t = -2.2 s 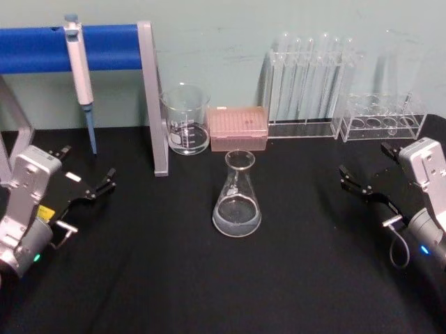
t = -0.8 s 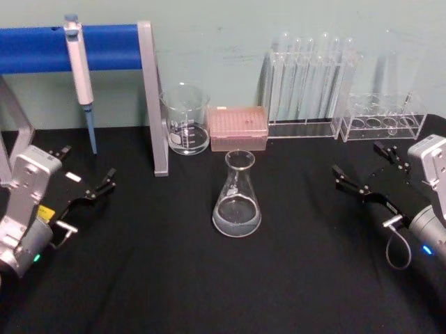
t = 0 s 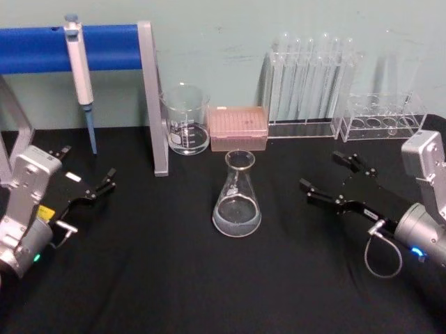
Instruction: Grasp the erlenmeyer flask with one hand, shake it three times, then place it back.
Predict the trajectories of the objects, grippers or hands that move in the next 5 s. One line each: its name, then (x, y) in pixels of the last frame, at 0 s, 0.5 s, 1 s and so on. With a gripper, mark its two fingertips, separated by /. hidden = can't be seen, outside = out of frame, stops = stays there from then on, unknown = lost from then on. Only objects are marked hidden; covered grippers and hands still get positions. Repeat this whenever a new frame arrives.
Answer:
robot's right gripper: (307, 183)/(339, 157) (279, 189)/(307, 162) (254, 189)/(280, 161) (236, 188)/(262, 158) (226, 185)/(252, 156) (221, 185)/(247, 156) (220, 182)/(246, 154) (220, 181)/(246, 153) (221, 180)/(245, 154) (226, 174)/(239, 160) (228, 172)/(240, 159)

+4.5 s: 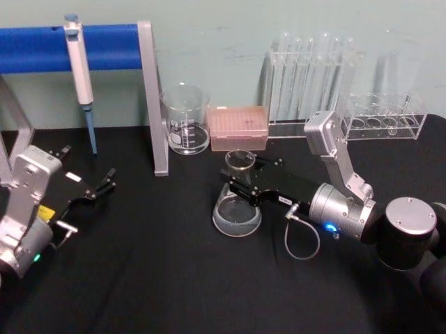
glass erlenmeyer flask: (237, 197) (239, 191) (247, 176) (256, 158) (259, 150) (258, 150) (247, 163) (229, 189) (219, 213) (216, 229) (214, 236)
robot's right gripper: (226, 174)/(239, 160) (228, 172)/(240, 159) (237, 151)/(251, 139) (249, 129)/(263, 117) (253, 119)/(267, 107) (252, 121)/(266, 109) (241, 133)/(255, 119) (218, 160)/(229, 143) (207, 192)/(214, 172) (204, 211)/(209, 188) (202, 222)/(206, 198)

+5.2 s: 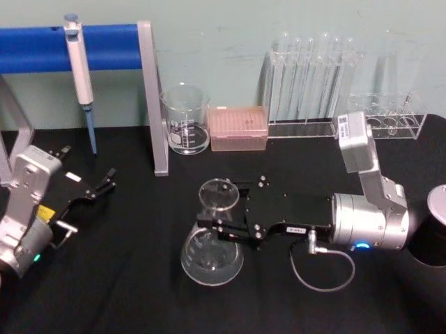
glass erlenmeyer flask: (213, 236) (221, 187) (245, 169) (270, 150) (279, 142) (258, 157) (232, 191) (220, 221) (216, 237) (217, 234) (226, 209)
robot's right gripper: (202, 215)/(207, 192) (212, 160)/(224, 143) (246, 124)/(262, 113) (275, 111)/(293, 103) (279, 110)/(297, 103) (250, 130)/(266, 119) (220, 166)/(232, 149) (207, 202)/(214, 181) (205, 222)/(210, 198) (206, 221)/(210, 197) (212, 185)/(221, 165)

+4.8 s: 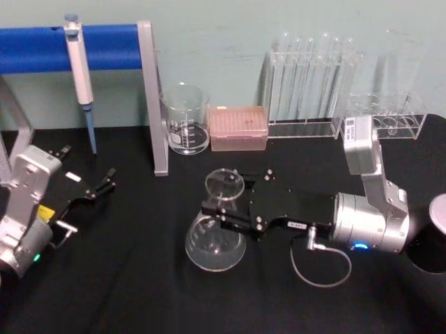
glass erlenmeyer flask: (217, 223) (240, 187) (261, 155) (282, 145) (286, 142) (287, 141) (277, 147) (255, 165) (245, 178) (239, 192) (236, 206)
robot's right gripper: (207, 202)/(215, 180) (228, 151)/(241, 136) (254, 127)/(271, 116) (277, 115)/(295, 107) (293, 109)/(312, 103) (293, 108)/(312, 102) (271, 118)/(289, 109) (245, 139)/(260, 126) (237, 150)/(251, 136) (226, 169)/(238, 154) (223, 186)/(234, 171)

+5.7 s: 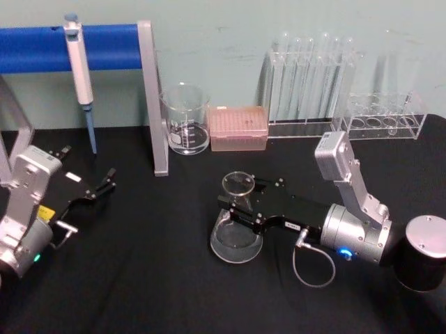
robot's right gripper: (224, 199)/(235, 183) (224, 200)/(235, 185) (224, 201)/(235, 185) (223, 202)/(235, 184) (218, 210)/(241, 177) (222, 211)/(246, 177) (249, 220)/(272, 185) (279, 202)/(304, 169) (304, 145)/(340, 126) (307, 147)/(346, 135) (304, 163)/(342, 151)

